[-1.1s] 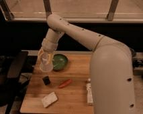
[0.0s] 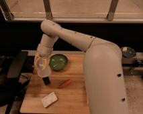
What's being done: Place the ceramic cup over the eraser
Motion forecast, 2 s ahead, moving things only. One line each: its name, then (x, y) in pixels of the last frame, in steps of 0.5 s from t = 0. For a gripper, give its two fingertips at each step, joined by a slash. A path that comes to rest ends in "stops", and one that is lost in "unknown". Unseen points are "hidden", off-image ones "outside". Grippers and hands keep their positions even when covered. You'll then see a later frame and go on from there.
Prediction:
white cup: (44, 68) (43, 70) (44, 71) (44, 73) (45, 75)
robot's right gripper: (40, 69)/(39, 69) (39, 71)/(38, 70) (40, 73)/(38, 72) (40, 74)/(38, 73) (46, 78)/(36, 72)

